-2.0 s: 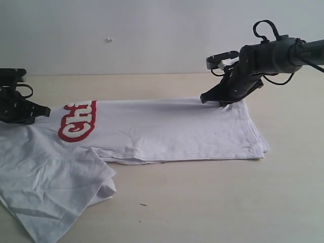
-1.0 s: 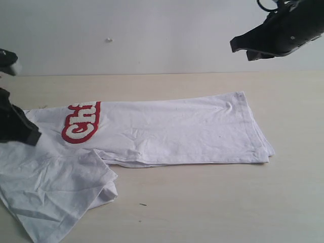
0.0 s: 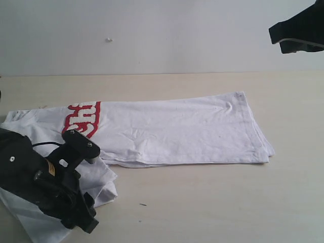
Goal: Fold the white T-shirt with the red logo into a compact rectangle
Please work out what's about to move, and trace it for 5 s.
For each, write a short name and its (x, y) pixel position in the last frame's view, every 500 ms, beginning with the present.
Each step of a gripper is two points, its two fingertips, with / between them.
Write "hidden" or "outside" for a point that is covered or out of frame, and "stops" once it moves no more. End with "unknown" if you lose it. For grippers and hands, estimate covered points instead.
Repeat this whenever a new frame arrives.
white T-shirt with red logo: (116, 149) (120, 143) (130, 136) stops
robot's left gripper: (74, 203)/(93, 222) (66, 189)/(67, 191) (76, 122)/(76, 125) (72, 106)/(80, 118) (76, 147)/(85, 156) (75, 126)/(84, 138) (72, 87)/(81, 99) (57, 120)/(62, 125) (68, 150)/(68, 150) (69, 127)/(70, 127) (84, 113)/(85, 113)
robot's right gripper: (282, 48)/(283, 47) (282, 47)/(283, 47) (278, 41)/(279, 41) (273, 41)/(275, 41) (273, 46)/(274, 46) (261, 42)/(262, 42) stops

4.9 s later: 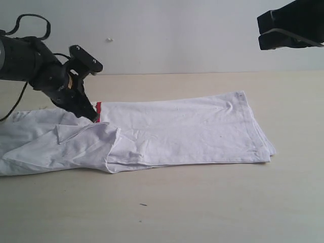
white T-shirt with red logo: (132, 136) (132, 136) (132, 136) (132, 136) (132, 136) (132, 135) (136, 140) (140, 144) stops
robot's left gripper: (80, 105)/(80, 106) (92, 140)/(92, 141) (78, 126)/(78, 127) (89, 118)/(89, 119) (119, 151)/(119, 151) (169, 139)/(169, 139) (179, 160)/(180, 161) (184, 161)/(185, 161) (123, 111)/(124, 111) outside/(11, 92) outside/(10, 131)

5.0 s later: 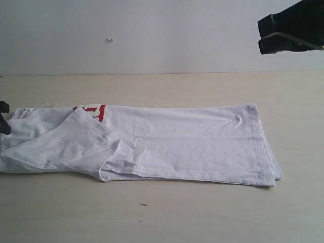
white T-shirt with red logo: (140, 144) (140, 144) (140, 144) (140, 143) (146, 139) (174, 138) (196, 134) (199, 138) (199, 144) stops
robot's left gripper: outside/(10, 131) outside/(17, 134) (1, 145)/(20, 138) (8, 135)/(12, 134) (41, 85)/(45, 84) (124, 56)/(128, 55) (206, 61)/(211, 59) (202, 75)/(229, 74) (173, 64)/(188, 67) (118, 69)/(127, 71) (94, 87)/(103, 89)
robot's right gripper: (260, 48)/(261, 48) (259, 48)/(260, 48) (258, 48)/(259, 48) (257, 48)/(258, 48) (255, 51)/(257, 51) (267, 31)/(268, 31) (265, 28)/(266, 28) (263, 31)/(268, 31) (264, 74)/(281, 73) (269, 130)/(284, 131) (248, 141)/(265, 144)

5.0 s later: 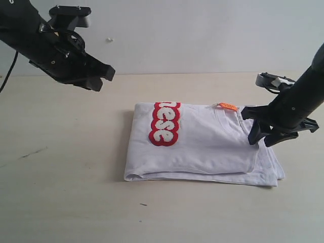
white T-shirt with red logo: (199, 144) (199, 144) (196, 144) (197, 144) (198, 144) (198, 144) (197, 144) (194, 145) (177, 151) (161, 155) (165, 156)
robot's left gripper: (94, 87)/(103, 89) (85, 82)/(93, 84) (85, 82)/(94, 84) (87, 82)/(95, 84) (104, 102)/(108, 102) (154, 172)/(154, 172) (154, 157)/(154, 157) (155, 152)/(156, 152) (138, 161)/(139, 161) (116, 167)/(116, 167) (119, 166)/(120, 166)
robot's right gripper: (248, 141)/(265, 144) (238, 143)/(254, 148) (245, 148)/(246, 148) (248, 128)/(250, 129) (250, 132)/(257, 133) (232, 158)/(232, 158) (231, 127)/(231, 127) (231, 91)/(232, 91) (234, 75)/(234, 75) stops

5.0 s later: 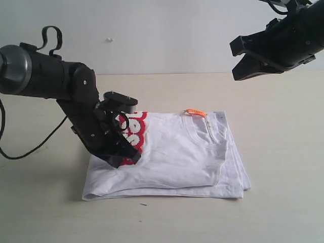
robot's left gripper: (119, 166)/(120, 166) (120, 100)/(120, 101) (68, 56)/(68, 56) outside outside stops
robot's right gripper: (234, 76)/(234, 76) (248, 43)/(248, 43) outside outside stops

